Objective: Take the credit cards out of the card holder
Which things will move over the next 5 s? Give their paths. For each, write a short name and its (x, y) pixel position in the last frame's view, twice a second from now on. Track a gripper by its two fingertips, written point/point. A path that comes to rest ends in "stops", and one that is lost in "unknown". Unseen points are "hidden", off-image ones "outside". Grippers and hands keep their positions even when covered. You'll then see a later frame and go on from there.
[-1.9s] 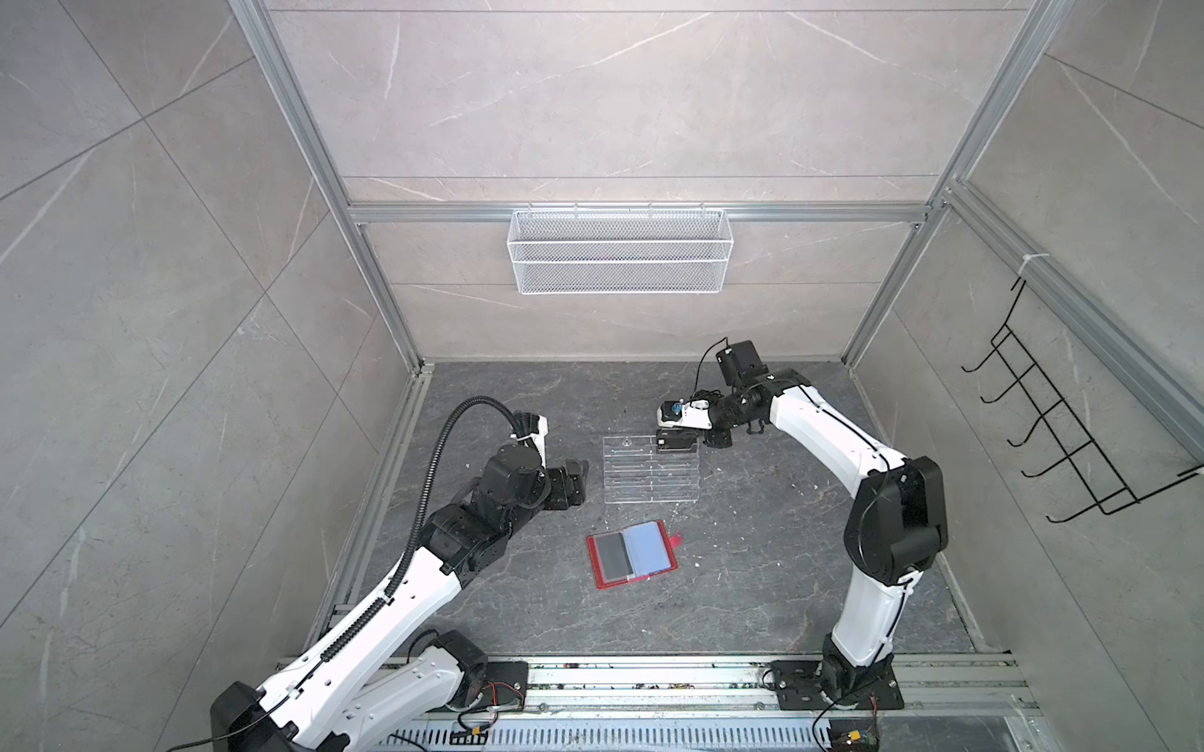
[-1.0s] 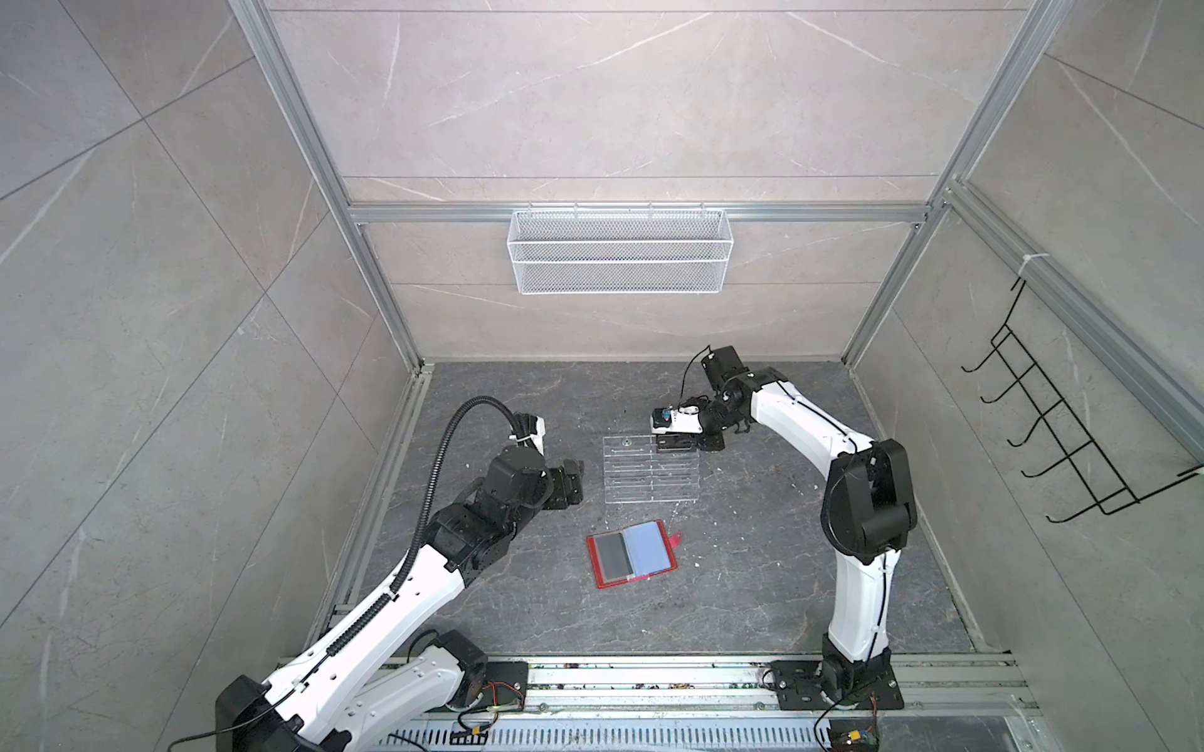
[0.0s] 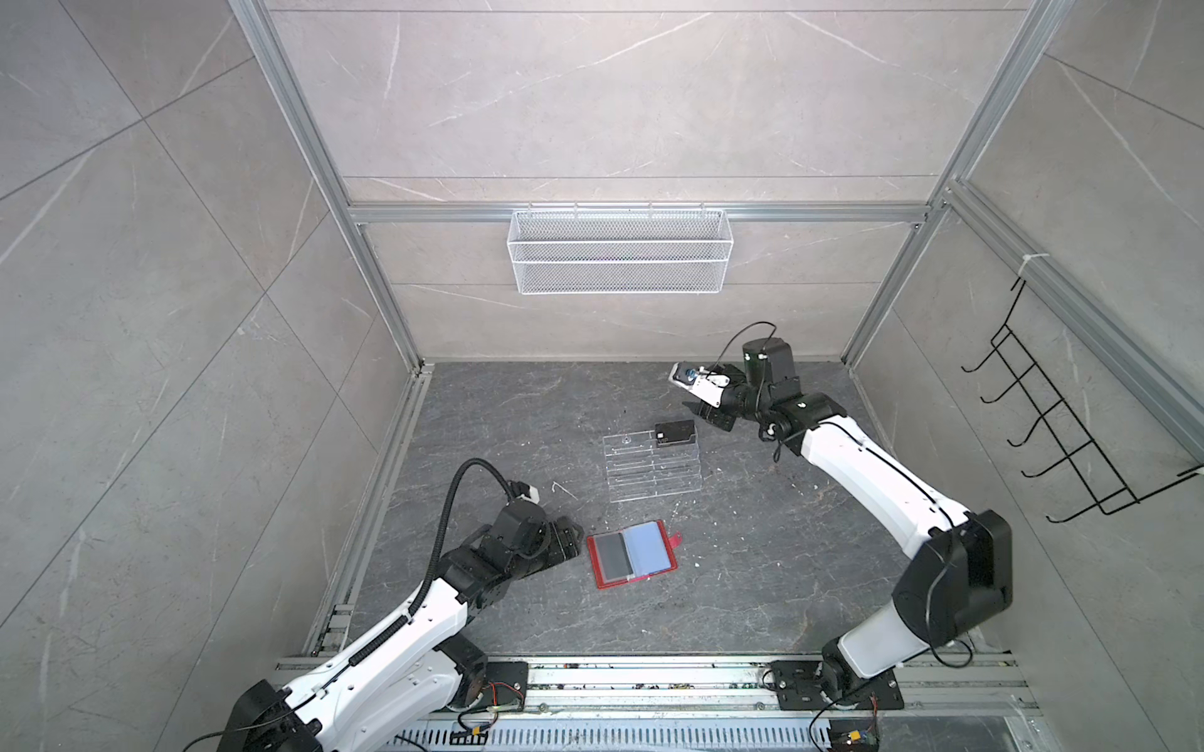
black credit card: (611, 556) (611, 556) (611, 556) (613, 555) (616, 542) (623, 542) (630, 546) stops
robot's left gripper: (549, 545)/(582, 531) (575, 575)/(594, 554) (590, 568)/(599, 558) (599, 561)/(599, 560) (602, 546)/(602, 545) (621, 533)/(622, 532) (606, 548)/(606, 548) (563, 528)/(581, 520) (612, 556)/(621, 550) (617, 561)/(625, 554) (622, 553)/(625, 551)
robot's right gripper: (684, 403)/(694, 379) (658, 501)/(666, 495) (655, 547)/(659, 546) (655, 549)/(658, 548) (663, 549)/(670, 548) (663, 550)/(669, 549) (677, 551)/(683, 550) (665, 538)/(670, 537) (652, 544)/(655, 544) (649, 547)/(652, 546) (643, 550)/(646, 550)

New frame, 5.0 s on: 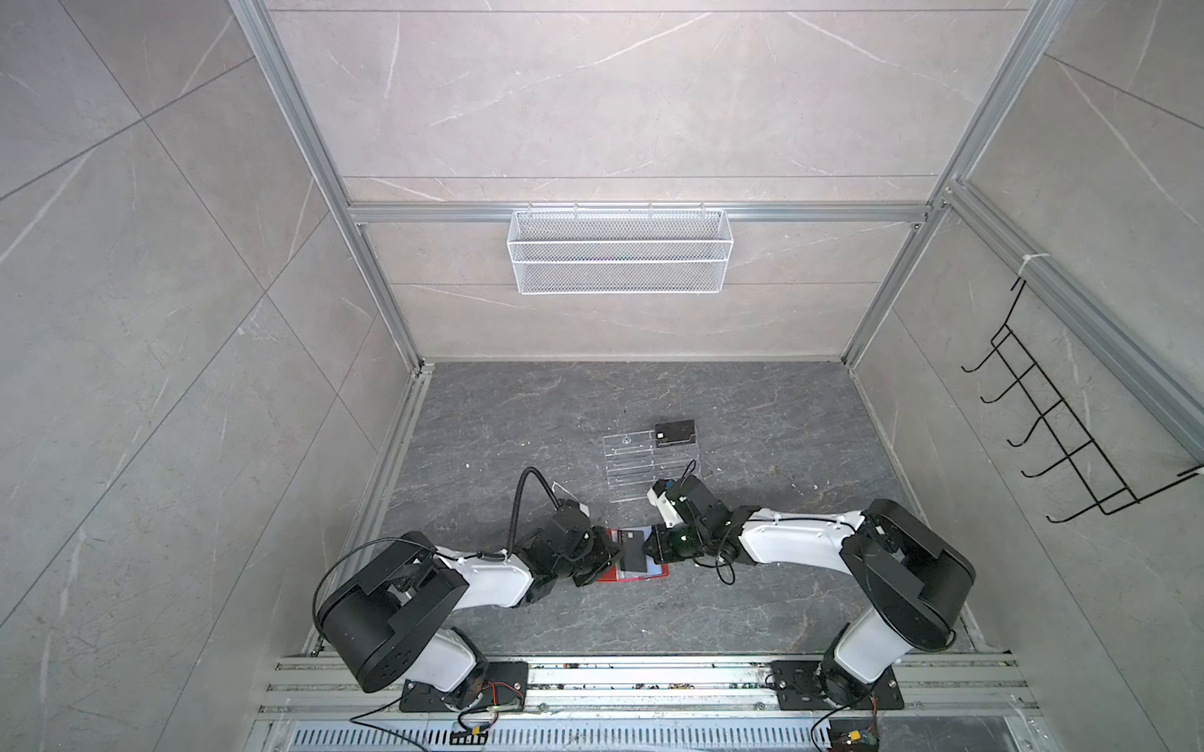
black credit card: (632, 551) (616, 548) (632, 500) (655, 449) (674, 431) (684, 431) (683, 432) stops
robot's left gripper: (622, 553)/(625, 551) (614, 548)/(615, 548) (602, 513)/(602, 513) (652, 442)/(652, 442) (665, 431)/(665, 431) (658, 446)/(667, 433) (569, 433)/(607, 426) (534, 422)/(582, 429) stops
robot's right gripper: (643, 550)/(646, 550) (643, 550)/(646, 549) (636, 518)/(657, 516) (681, 431)/(696, 438) (676, 428)/(681, 432) (684, 433)/(684, 434) (708, 435)/(709, 434) (695, 426)/(695, 425) (683, 428)/(682, 427) stops

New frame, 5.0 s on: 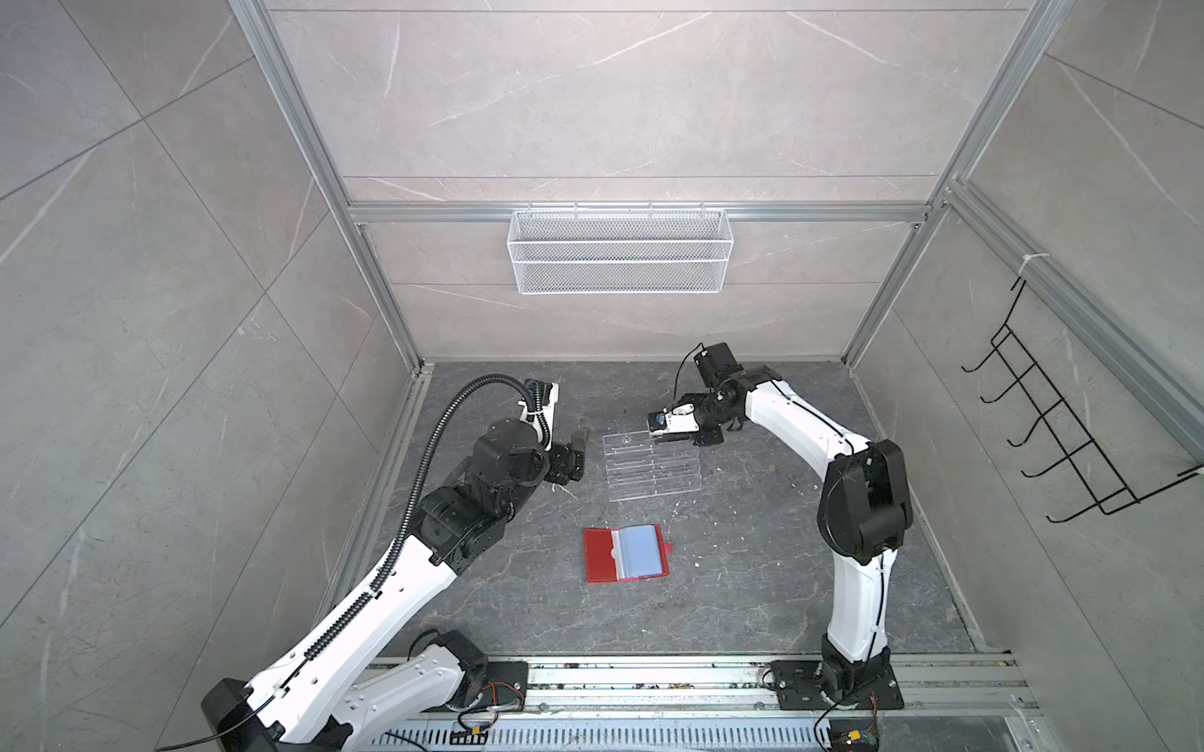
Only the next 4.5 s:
robot's left gripper: (540, 421)/(586, 431) (546, 423)/(592, 434) (541, 429)/(587, 438) (495, 457)/(550, 457) (447, 481)/(500, 469) (435, 495)/(483, 483) (436, 487)/(483, 476) (451, 479)/(497, 472) stops
robot's right gripper: (678, 436)/(677, 433) (678, 427)/(676, 418) (680, 400)/(682, 381) (717, 401)/(756, 360) (765, 426)/(822, 416) (773, 454)/(828, 456) (763, 465)/(814, 467) (776, 462)/(824, 467) stops

